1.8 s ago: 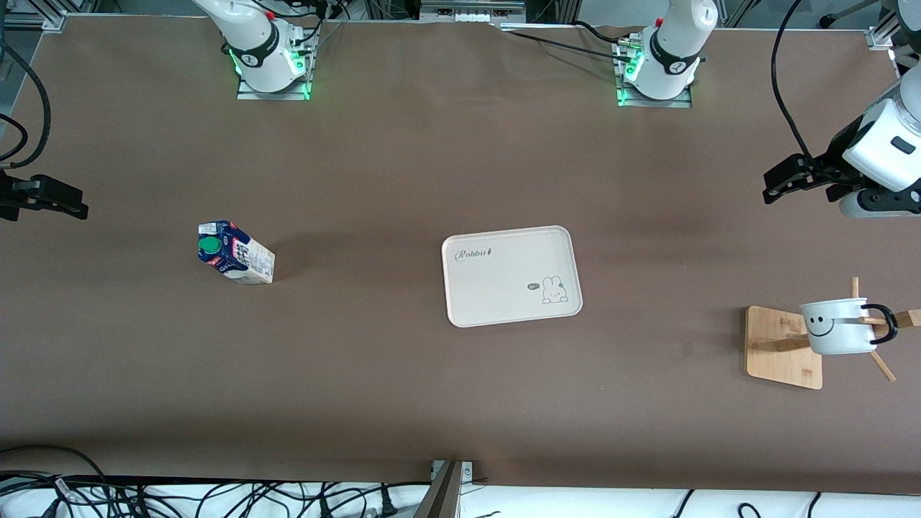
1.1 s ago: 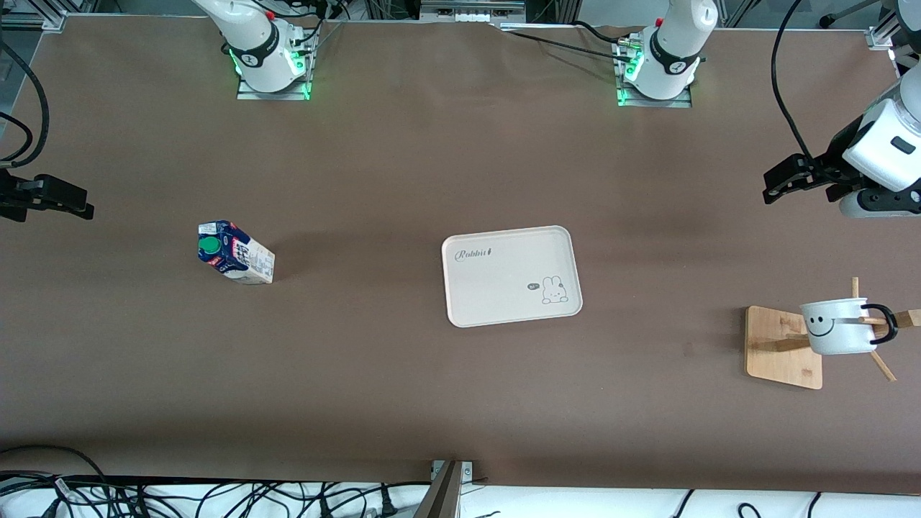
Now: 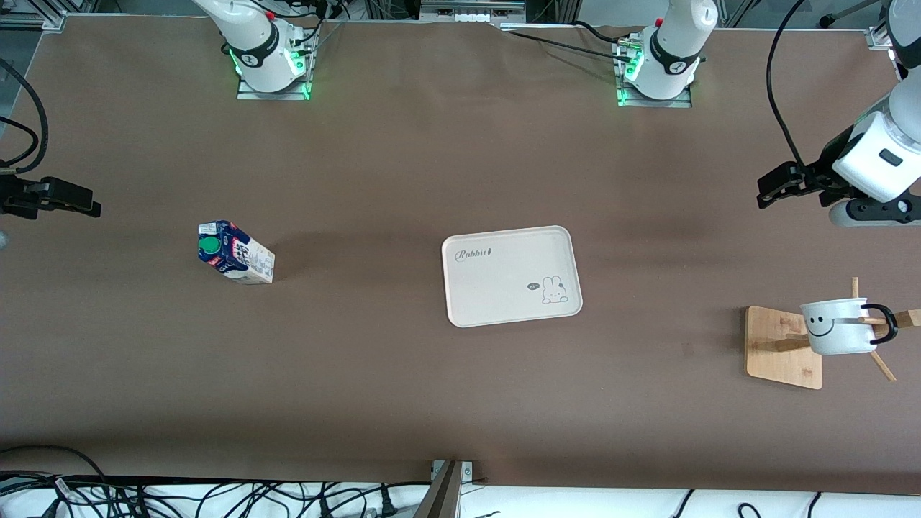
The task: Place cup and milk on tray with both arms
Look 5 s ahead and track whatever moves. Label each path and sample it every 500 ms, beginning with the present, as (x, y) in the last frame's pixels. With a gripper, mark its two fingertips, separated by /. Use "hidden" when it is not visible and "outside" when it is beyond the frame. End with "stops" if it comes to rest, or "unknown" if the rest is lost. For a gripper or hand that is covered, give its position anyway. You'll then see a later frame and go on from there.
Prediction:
robot's left gripper: (761, 203)/(818, 202) (763, 205)/(821, 203) (763, 205)/(821, 204) (772, 206)/(831, 205) (771, 211)/(829, 209) (777, 211)/(835, 208) (776, 211)/(834, 208) (775, 215)/(832, 212) (776, 217)/(833, 214) (774, 233)/(831, 230) (776, 245)/(833, 240)
robot's right gripper: (38, 213)/(96, 211) (83, 227)/(133, 223) (134, 264)/(181, 259) (169, 272)/(212, 268) (176, 263)/(218, 260) (180, 258)/(221, 254) (195, 257)/(235, 253) (202, 250)/(241, 248) (202, 248)/(241, 246) (195, 243)/(233, 242) (213, 241)/(225, 241)

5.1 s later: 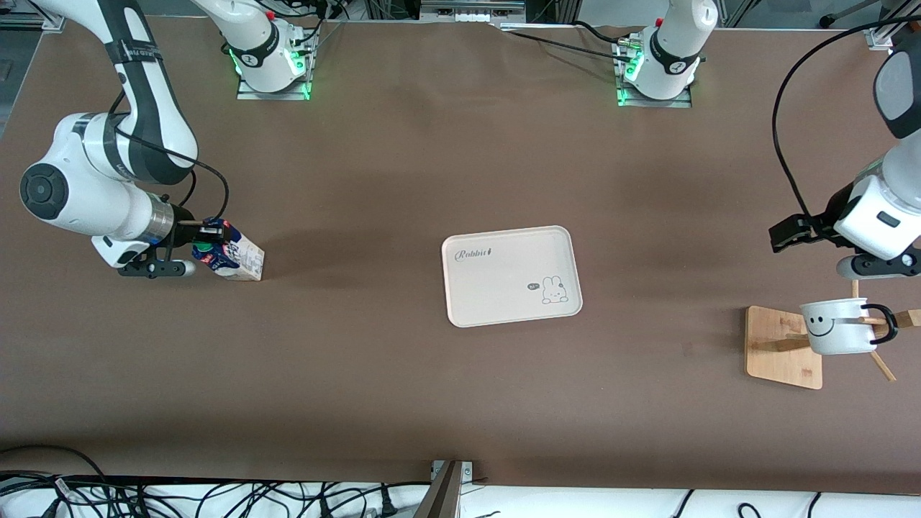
blue and white milk carton: (229, 252) (247, 247) (310, 233) (369, 234) (441, 221) (462, 228) (463, 231) (463, 232) (463, 232) (451, 251) (436, 275)
white smiley mug: (843, 325) (843, 325) (843, 325) (843, 325) (843, 330) (845, 331) (845, 325) (852, 332) (852, 335) (828, 337) (797, 339)
robot's left gripper: (775, 247)/(833, 242) (762, 262)/(817, 258) (756, 271)/(810, 269) (777, 289)/(833, 288) (770, 309)/(826, 309) (786, 318)/(845, 319) (802, 320)/(859, 320) (813, 325)/(831, 325) (815, 325)/(821, 325) (805, 326)/(811, 326) (766, 327)/(772, 328)
robot's right gripper: (214, 241)/(224, 241) (234, 235)/(244, 235) (300, 216)/(310, 215) (360, 217)/(370, 216) (440, 203)/(450, 201) (456, 212)/(466, 211) (457, 214)/(466, 213) (457, 214)/(466, 213) (457, 215)/(466, 214) (440, 242)/(449, 240) (427, 269)/(435, 267)

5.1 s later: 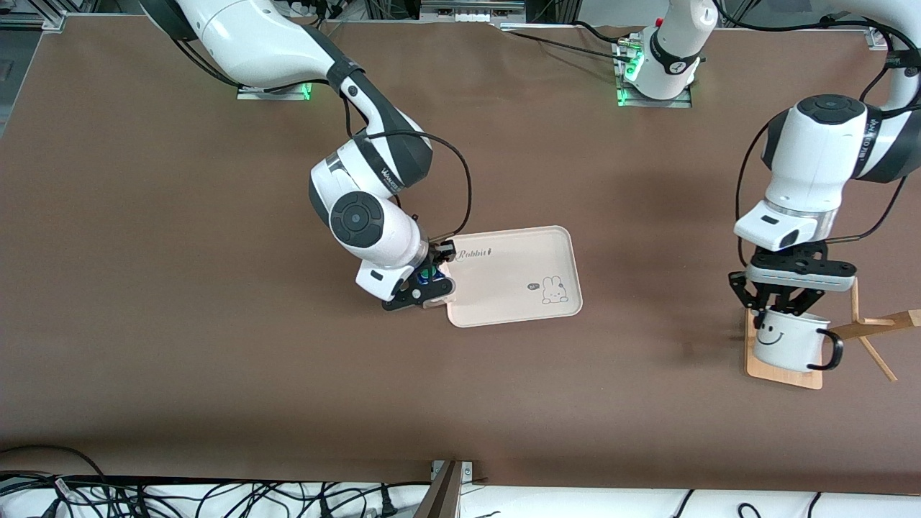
blue and white milk carton: (433, 279) (427, 276) (424, 276) (436, 272) (463, 264) (480, 257) stops
white smiley mug: (792, 340) (755, 331) (707, 303) (677, 298) (675, 304) (676, 307) (676, 307) (675, 306) (648, 297) (607, 281) (591, 273)
robot's left gripper: (757, 327)/(763, 327) (724, 316)/(729, 317) (679, 286)/(685, 287) (652, 277)/(657, 278) (652, 281)/(657, 283) (654, 282)/(659, 284) (654, 282)/(659, 284) (654, 282)/(659, 284) (626, 270)/(631, 271) (590, 258)/(594, 260) (563, 251)/(567, 253)
robot's right gripper: (427, 267)/(435, 265) (418, 265)/(426, 262) (416, 263)/(424, 261) (421, 260)/(429, 258) (470, 245)/(478, 245) (477, 247)/(485, 246) (475, 249)/(483, 248) (472, 252)/(490, 251) (461, 246)/(505, 244) (408, 238)/(457, 239) (349, 261)/(400, 259)

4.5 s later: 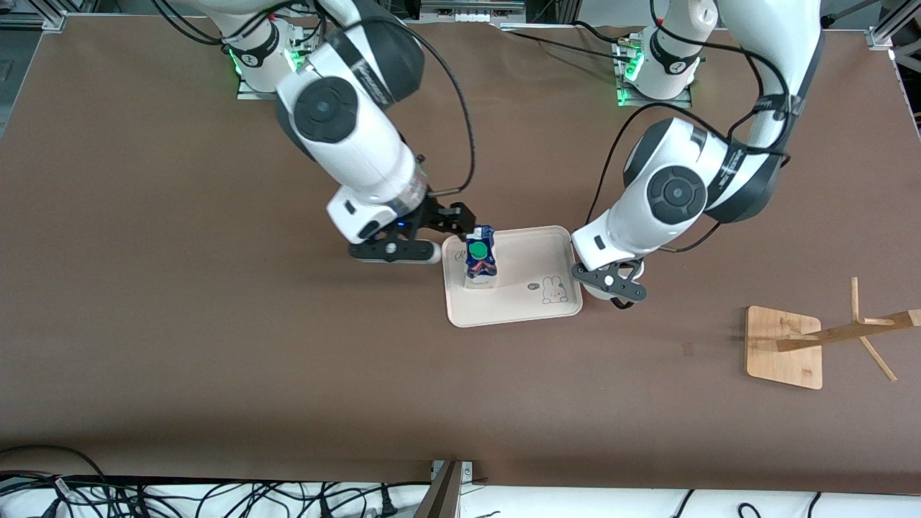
white smiley mug: (609, 282) (592, 274) (576, 265) (561, 262) (552, 262) (548, 256) (547, 256) (548, 258) stops
robot's left gripper: (591, 258)/(595, 259) (564, 252)/(568, 253) (555, 245)/(558, 247) (547, 245)/(550, 247) (539, 245)/(543, 246) (530, 248)/(534, 248) (526, 256)/(530, 255) (525, 262)/(534, 258) (527, 278)/(552, 266) (540, 279)/(577, 262) (640, 271)/(681, 259)
robot's right gripper: (414, 237)/(463, 239) (356, 259)/(407, 257) (273, 271)/(326, 265) (189, 273)/(242, 277) (140, 271)/(193, 279) (76, 248)/(131, 254) (75, 253)/(130, 259) (73, 253)/(129, 258) (45, 237)/(101, 243) (54, 236)/(114, 237) (52, 231)/(113, 228)

